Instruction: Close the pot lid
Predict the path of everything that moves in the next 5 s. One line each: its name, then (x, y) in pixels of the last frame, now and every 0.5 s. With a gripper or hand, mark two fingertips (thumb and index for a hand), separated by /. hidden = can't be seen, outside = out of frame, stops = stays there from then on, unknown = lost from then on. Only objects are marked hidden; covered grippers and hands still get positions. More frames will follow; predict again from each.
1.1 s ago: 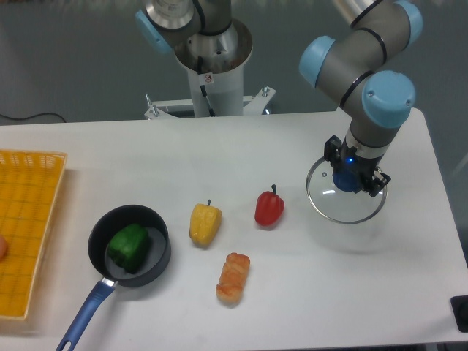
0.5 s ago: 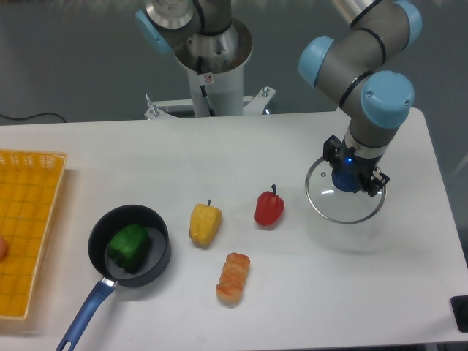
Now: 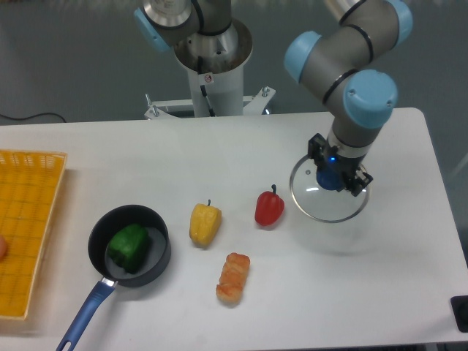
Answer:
glass lid with blue knob: (329, 188) (296, 195) (265, 202) (242, 207) (220, 212) (203, 210) (183, 211) (158, 218) (140, 223) (134, 229) (129, 234)
gripper: (343, 189)/(323, 172) (309, 195)/(288, 177) (277, 203)/(257, 185) (251, 206)/(231, 189) (229, 213)/(209, 196) (218, 210)/(199, 193) (195, 210)/(176, 194) (165, 220)/(145, 204) (146, 225)/(127, 209) (137, 230)/(118, 215) (134, 235)/(116, 219)

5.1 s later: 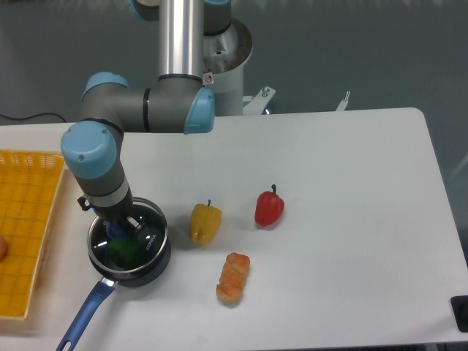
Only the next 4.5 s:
human hand: outside outside outside outside outside outside outside outside (118, 336)/(84, 324) (125, 333)/(106, 323)
gripper: (135, 236)/(116, 221) (133, 240)/(115, 224) (135, 241)/(116, 226) (134, 244)/(116, 229) (134, 244)/(116, 228) (133, 243)/(115, 228) (138, 246)/(110, 222) (144, 239)/(118, 215) (174, 218)/(149, 190) (231, 205)/(205, 175)

